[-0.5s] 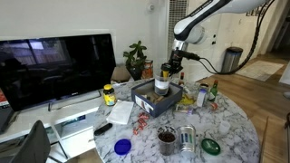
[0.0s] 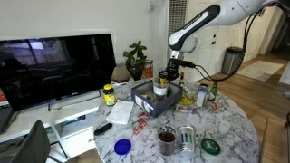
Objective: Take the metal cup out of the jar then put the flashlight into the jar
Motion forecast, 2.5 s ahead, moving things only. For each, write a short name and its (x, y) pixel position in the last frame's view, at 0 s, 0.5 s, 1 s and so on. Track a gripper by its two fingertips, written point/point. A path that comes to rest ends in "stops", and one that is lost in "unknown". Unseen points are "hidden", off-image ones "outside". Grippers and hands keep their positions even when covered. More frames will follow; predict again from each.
clear plastic jar with white label: (160, 89) (160, 94) stops
yellow and black flashlight: (163, 82) (162, 89) stops
gripper: (169, 86)/(168, 85) (168, 92)/(167, 92) (169, 91)/(163, 91) (173, 85)/(162, 84) (177, 72)/(165, 73) (176, 65)/(166, 67)

